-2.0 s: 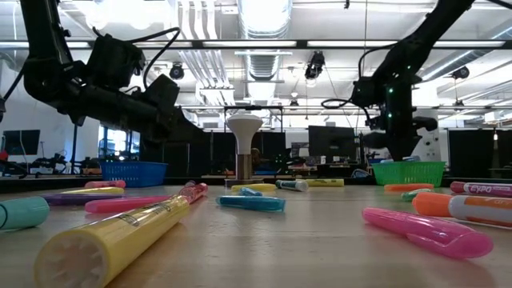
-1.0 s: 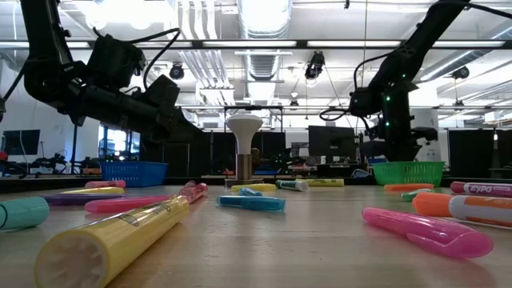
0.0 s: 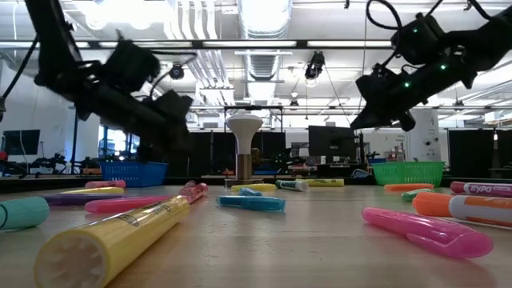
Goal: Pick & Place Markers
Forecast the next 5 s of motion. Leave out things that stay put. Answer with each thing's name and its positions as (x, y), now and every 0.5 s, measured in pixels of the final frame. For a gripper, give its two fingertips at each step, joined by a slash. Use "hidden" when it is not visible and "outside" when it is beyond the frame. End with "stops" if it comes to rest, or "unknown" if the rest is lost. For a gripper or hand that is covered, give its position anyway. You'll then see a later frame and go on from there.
pink highlighter: (105, 185) (105, 185) (107, 185) (106, 185) (158, 142) (210, 99) (255, 68) (276, 60) (293, 69) (347, 102) (396, 144)
robot's left gripper: (203, 154)/(204, 153) (180, 152)/(186, 151) (125, 160)/(132, 159) (100, 182)/(108, 182) (100, 185)/(105, 185) (207, 97)/(209, 93) (257, 81)/(258, 77) (275, 63)/(275, 59) (273, 66)/(274, 59) (257, 86)/(257, 77) (255, 89)/(255, 81)
robot's right gripper: (351, 128)/(351, 128) (363, 147)/(363, 147) (367, 153)/(367, 153) (364, 149)/(364, 149) (364, 148)/(364, 148) (344, 112)/(344, 112) (304, 64)/(304, 77) (279, 40)/(279, 57) (277, 36)/(277, 41) (356, 95)/(359, 97) (381, 142)/(385, 143)

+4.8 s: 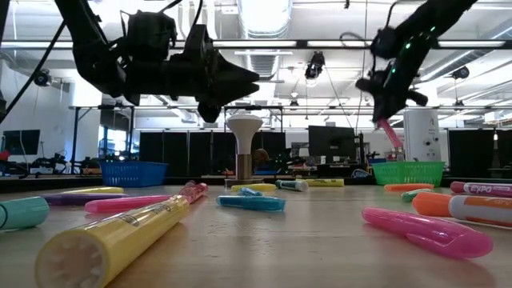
pink highlighter: (390, 134) (406, 158) hidden hidden hidden hidden hidden hidden hidden hidden hidden
robot's left gripper: (256, 87)/(256, 79) (252, 95)/(252, 87) (250, 97)/(250, 88) (249, 102)/(250, 95) (227, 125)/(227, 125) (146, 143)/(148, 141) (88, 177)/(92, 176) (86, 201)/(88, 203) (87, 205)/(89, 206) (65, 125)/(66, 123) outside
robot's right gripper: (375, 125)/(379, 126) (391, 159)/(395, 158) (392, 164)/(398, 163) (385, 147)/(387, 146) (367, 123)/(367, 123) (370, 119)/(370, 119) (371, 122)/(371, 122) stops

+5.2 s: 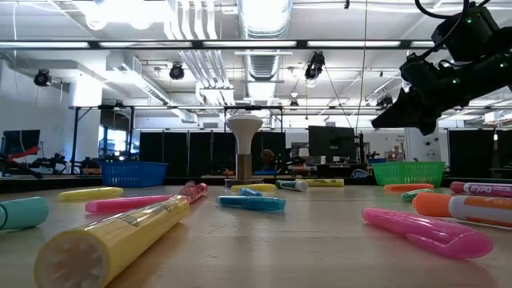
robot's left gripper: outside outside outside (119, 126)/(120, 126) (113, 147)/(120, 145) (100, 181)/(108, 181) (83, 198)/(90, 198) (88, 175)/(91, 175) (68, 116)/(70, 115) outside outside

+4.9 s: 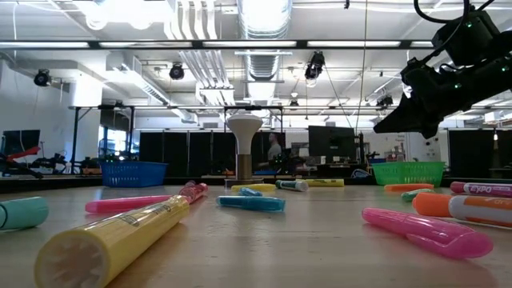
magenta Expo marker: (485, 190) (485, 190) (485, 190) (485, 190) (485, 190) (485, 190) (484, 190) (446, 174) (371, 130) (322, 80) (311, 68)
robot's left gripper: outside outside (47, 69)/(51, 62) (221, 71)/(221, 71) (225, 112)/(225, 112) (235, 123)/(235, 123) (236, 125)/(236, 125) (237, 127)/(237, 127) (263, 112)/(264, 103) (299, 96)/(301, 85) (304, 80)/(305, 68)
robot's right gripper: (374, 130)/(374, 130) (374, 130)/(374, 130) (374, 131)/(374, 131) (374, 130)/(374, 130) (374, 129)/(374, 129) (450, 156)/(460, 161) (455, 187)/(469, 189) (438, 186)/(442, 187) (329, 91)/(329, 96) (303, 51)/(302, 57) (296, 49)/(295, 54)

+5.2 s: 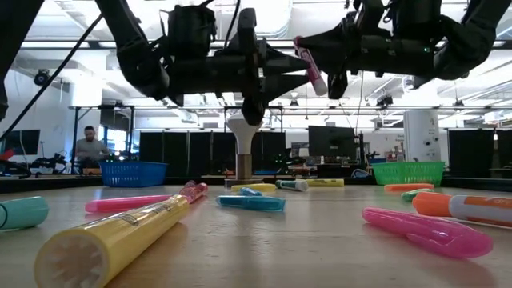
magenta Expo marker: (310, 66) (304, 60) (254, 83) (182, 119) (143, 148) (145, 161) hidden hidden hidden hidden hidden
robot's left gripper: (305, 76)/(306, 65) (311, 62)/(312, 53) (275, 86)/(277, 81) (163, 129)/(166, 127) (143, 152)/(146, 151) (135, 169)/(139, 169) (141, 156)/(147, 156) (216, 104)/(216, 104) (216, 98)/(216, 98) (220, 120)/(220, 120) (221, 119)/(221, 119)
robot's right gripper: (296, 44)/(295, 50) (290, 38)/(288, 45) (292, 42)/(290, 56) (293, 56)/(292, 67) (294, 59)/(293, 69) (296, 62)/(295, 71) (296, 64)/(295, 73) (297, 74)/(297, 79) (317, 131)/(319, 134) (292, 163)/(304, 167) (305, 166)/(315, 167)

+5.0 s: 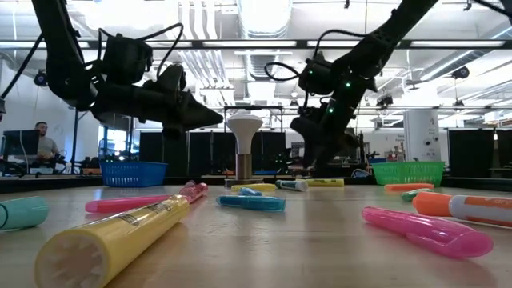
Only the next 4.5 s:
thick yellow highlighter: (320, 182) (320, 182) (320, 182) (344, 138) hidden hidden hidden hidden hidden hidden
robot's left gripper: (221, 119)/(221, 119) (220, 119)/(220, 119) (220, 119)/(220, 119) (220, 120)/(220, 120) (221, 119)/(221, 119) (222, 118)/(222, 118) (221, 120)/(221, 120) (220, 121)/(220, 121) (220, 124)/(220, 124) (223, 137)/(223, 137)
robot's right gripper: (305, 166)/(315, 167) (310, 173)/(316, 172) (316, 187)/(320, 186) (344, 139)/(348, 139) (387, 152)/(391, 152) (404, 167)/(408, 165) (409, 171)/(417, 166) (400, 162)/(407, 160) (346, 125)/(346, 125) (346, 113)/(346, 113)

